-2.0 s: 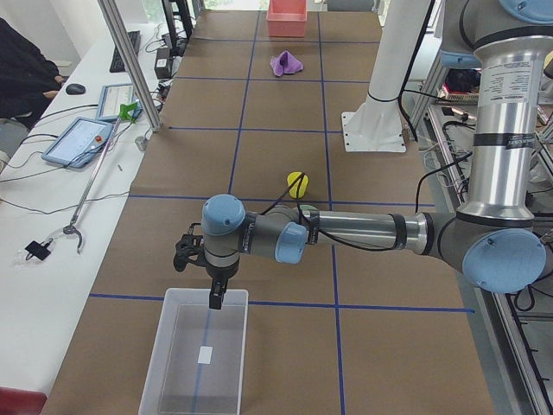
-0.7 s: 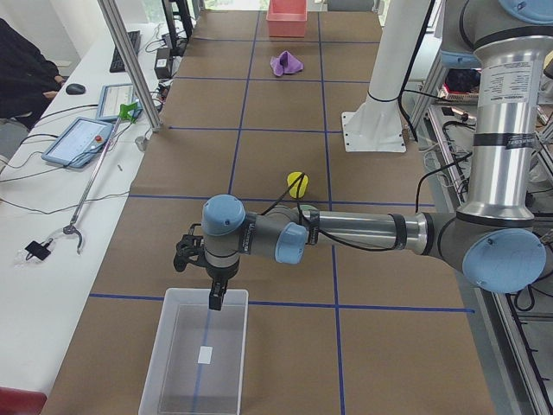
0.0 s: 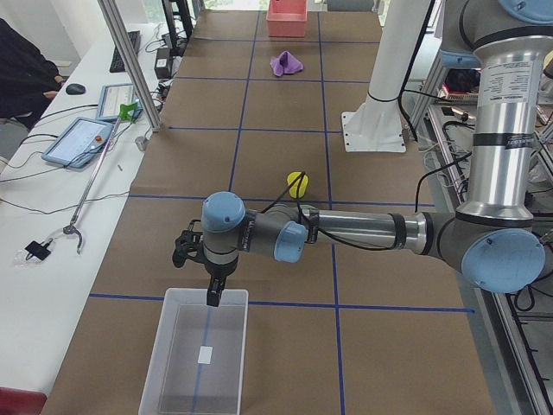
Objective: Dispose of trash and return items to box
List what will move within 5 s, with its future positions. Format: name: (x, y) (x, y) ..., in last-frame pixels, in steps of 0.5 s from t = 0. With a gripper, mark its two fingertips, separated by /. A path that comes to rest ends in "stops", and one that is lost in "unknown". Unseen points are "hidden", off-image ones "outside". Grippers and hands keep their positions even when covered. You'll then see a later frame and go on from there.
robot's left gripper: (216, 302)/(225, 272) (215, 302)/(224, 272) (218, 305)/(227, 275) (218, 296)/(226, 266) (236, 258)/(238, 230) (270, 248)/(267, 223) (291, 244)/(288, 221) (304, 243)/(301, 222) (306, 236)/(306, 233) (306, 228)/(305, 227) (282, 233)/(282, 232)

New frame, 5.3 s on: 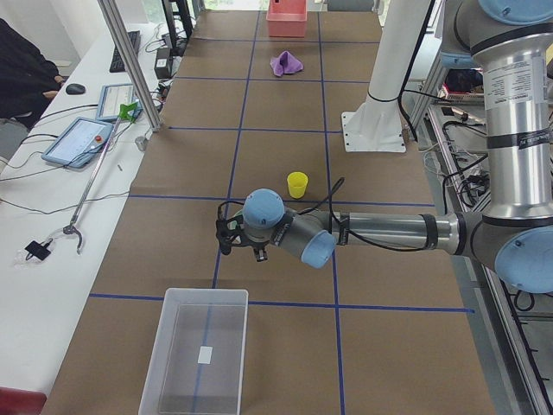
robot's left gripper: (256, 246)/(256, 246) (212, 288)/(212, 287) (193, 337)/(193, 336) (198, 360)/(198, 359) (200, 349)/(200, 348) (211, 342)/(211, 341) (219, 351)/(215, 330) (206, 336)/(202, 305) (187, 275)/(182, 244) (196, 230)/(190, 202) (206, 214)/(199, 187)
robot's right gripper: (278, 6)/outside (278, 8)/(279, 1) (278, 9)/(279, 3) (279, 10)/(279, 3) (279, 10)/(279, 4) (279, 11)/(279, 4) (279, 11)/(279, 4) (279, 12)/(278, 5) (280, 22)/(278, 17) (280, 46)/(278, 40) (281, 63)/(279, 58)

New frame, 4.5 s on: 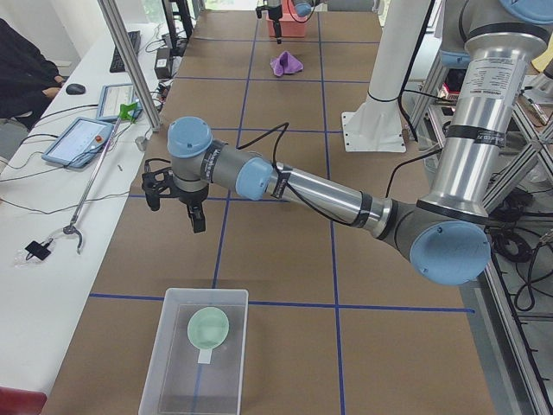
purple cloth: (286, 64) (286, 66) (286, 68) (286, 69) (286, 70) (283, 65) (276, 50) (272, 41) (271, 35) (271, 31) (271, 27)
robot's left gripper: (196, 230)/(190, 202) (206, 214)/(199, 187) (210, 212)/(202, 185) (214, 210)/(207, 183) (225, 202)/(217, 177) (250, 183)/(242, 163) (273, 189)/(267, 169) (290, 195)/(285, 175) (300, 195)/(293, 176) (306, 197)/(300, 180) (304, 191)/(303, 187)
robot's right gripper: (280, 46)/(278, 40) (281, 63)/(279, 58) (285, 69)/(284, 64) (287, 71)/(286, 69) (285, 70)/(285, 70) (281, 62)/(281, 62) (274, 46)/(274, 46) (270, 35)/(270, 35) (269, 32)/(269, 32) (269, 29)/(269, 29) (270, 24)/(270, 24)

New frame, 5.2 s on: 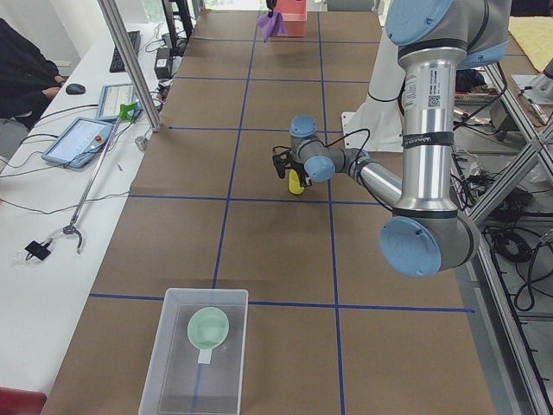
yellow cup: (297, 181) (294, 165) (276, 157) (256, 160) (236, 191) (216, 223) hidden hidden hidden hidden hidden
purple cloth: (271, 25) (275, 12) hidden hidden hidden (291, 13) stops
robot's left gripper: (302, 187)/(302, 186) (300, 171)/(300, 170) (283, 152)/(282, 152) (264, 160)/(263, 160) (244, 177)/(244, 177) (220, 216)/(220, 215) (210, 277)/(210, 276) (206, 334)/(206, 333) (198, 375)/(197, 374) (207, 386)/(207, 386) (216, 388)/(216, 388)
robot's right gripper: (271, 20)/(271, 20) (276, 8)/(276, 8) outside outside outside outside outside outside stops

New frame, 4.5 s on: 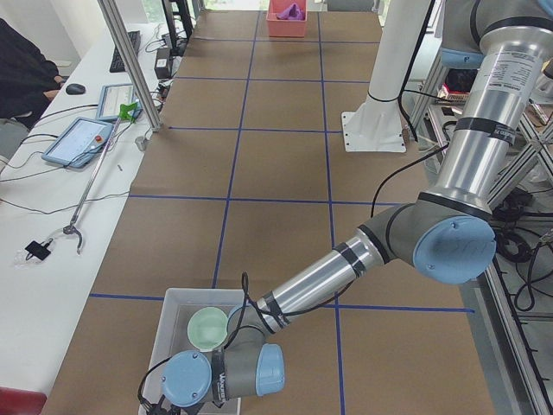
robot's left gripper: (207, 386)/(207, 386) (216, 388)/(216, 388) (218, 390)/(208, 383) (203, 380)/(182, 359) (177, 337)/(163, 305) (193, 313)/(189, 282) (231, 290)/(232, 260) (247, 289)/(248, 259) (250, 295)/(252, 264) (252, 303)/(254, 271) (252, 307)/(254, 275)
robot's right gripper: outside outside outside outside (275, 1)/outside (279, 5)/outside (286, 9)/(289, 2) (291, 9)/(292, 2) (292, 3)/outside stops

